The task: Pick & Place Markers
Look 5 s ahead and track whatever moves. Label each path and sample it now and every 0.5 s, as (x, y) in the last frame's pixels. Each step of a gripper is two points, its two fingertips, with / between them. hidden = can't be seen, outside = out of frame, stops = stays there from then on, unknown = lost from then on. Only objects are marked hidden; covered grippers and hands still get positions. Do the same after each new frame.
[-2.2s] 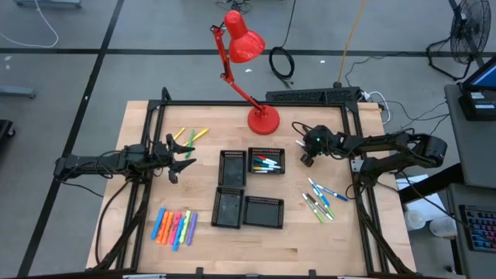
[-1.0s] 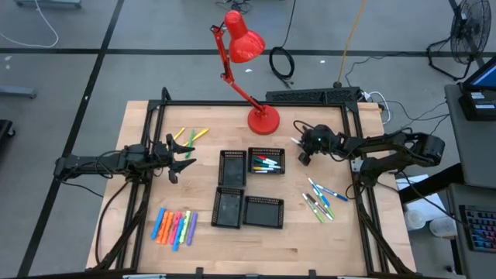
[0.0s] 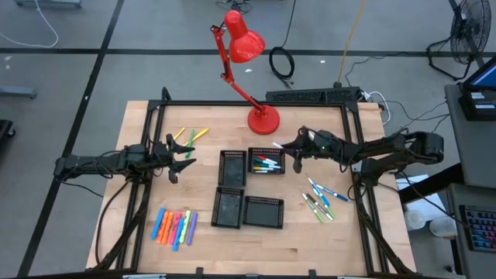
white marker with pink cap: (284, 148) (276, 155) (269, 160) (263, 165) stops
robot's right gripper: (279, 146)/(280, 145) (272, 153)/(273, 152) (266, 158)/(267, 157) (259, 164)/(259, 162) (259, 164)/(259, 163) (259, 165)/(259, 162) (259, 165)/(259, 161) (281, 141)/(284, 136) (304, 129)/(311, 124) (305, 130)/(311, 125) (302, 133)/(306, 130)

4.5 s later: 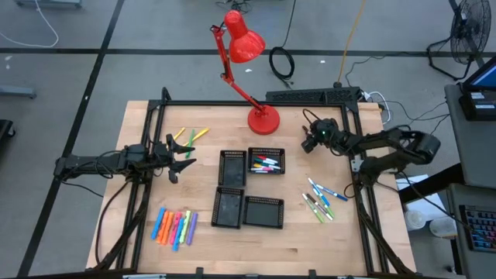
white marker with black cap: (309, 133) hidden hidden hidden hidden hidden (298, 145) (290, 151) (277, 158) (269, 161) (266, 161)
robot's right gripper: (305, 130)/(311, 125) (302, 133)/(306, 130) (304, 136)/(305, 135) (303, 136)/(305, 135) (303, 136)/(305, 135) (303, 136)/(305, 135) (294, 138)/(295, 137) (284, 148)/(284, 146) (271, 158)/(271, 156) (261, 161)/(261, 160) (259, 163)/(259, 161)

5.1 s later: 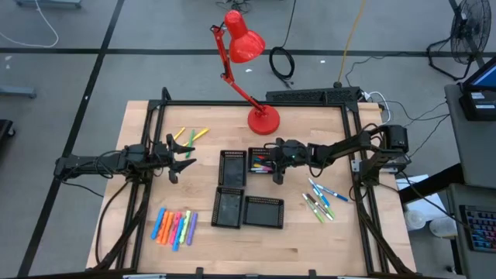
dark blue and white pen: (332, 192) (332, 192) (332, 192) (332, 192) (332, 192) (332, 192) (332, 192) (332, 192) (332, 192) (332, 192) (314, 178)
robot's right gripper: (259, 161)/(259, 160) (260, 161)/(260, 159) (259, 161)/(260, 159) (259, 161)/(260, 158) (259, 161)/(260, 158) (274, 177)/(275, 170) (319, 189)/(322, 182) (329, 196)/(333, 190) (332, 191)/(335, 188) (331, 188)/(332, 187) (317, 174)/(318, 173)

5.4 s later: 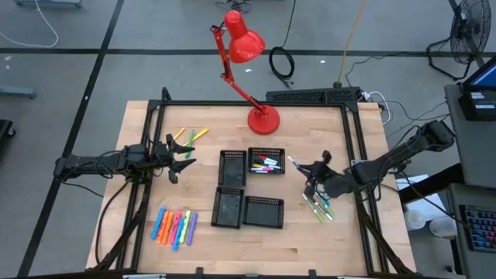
dark blue and white pen: (301, 168) (280, 194) (269, 202) (262, 200) (256, 200) (255, 204) (259, 207) (264, 211) (263, 214) stops
robot's right gripper: (298, 166)/(299, 165) (279, 191)/(279, 190) (260, 208)/(260, 207) (260, 199)/(260, 198) (253, 200)/(253, 199) (253, 208)/(253, 207) (259, 207)/(259, 206) (263, 213)/(264, 210) (264, 217)/(266, 212) (297, 208)/(300, 205) (306, 212)/(309, 210)

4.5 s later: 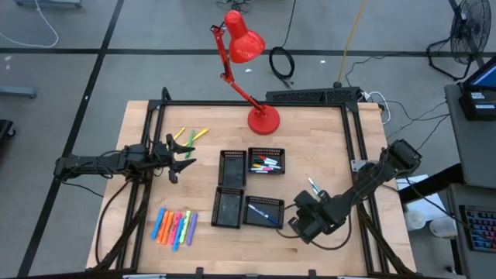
light green and white pen: hidden hidden hidden hidden hidden hidden hidden hidden (298, 196) (289, 200) (278, 208)
robot's right gripper: (299, 209)/(301, 206) (304, 212)/(307, 210) (294, 208)/(296, 206) (301, 202)/(303, 201) (307, 201)/(309, 200) (306, 203)/(307, 201) (306, 199)/(306, 199) (294, 196)/(294, 196) (289, 189)/(290, 188) (280, 194)/(280, 193) (271, 200)/(272, 199)

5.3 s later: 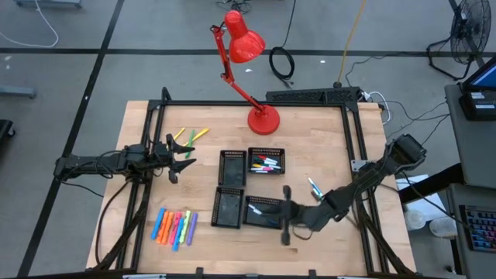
light green and white pen: (270, 216) (257, 212) (257, 213) (263, 217) stops
light blue and white pen: (319, 191) (319, 191) (319, 191) (319, 191) hidden hidden hidden (329, 180) (337, 168) stops
green and white pen: (324, 202) (324, 202) (324, 202) (324, 202) (324, 202) (324, 202) hidden hidden (340, 185) hidden hidden
grey and white pen: (321, 207) (321, 207) (321, 207) (321, 207) (321, 207) (322, 206) (326, 204) (332, 201) (341, 195) stops
robot's right gripper: (261, 212)/(261, 211) (251, 208)/(251, 207) (253, 206)/(253, 206) (246, 204)/(246, 204) (252, 183)/(254, 176) (307, 202)/(313, 194) (313, 208)/(318, 202) (314, 209)/(319, 203) (328, 188)/(333, 185) (338, 181)/(343, 180) (337, 187)/(342, 186)

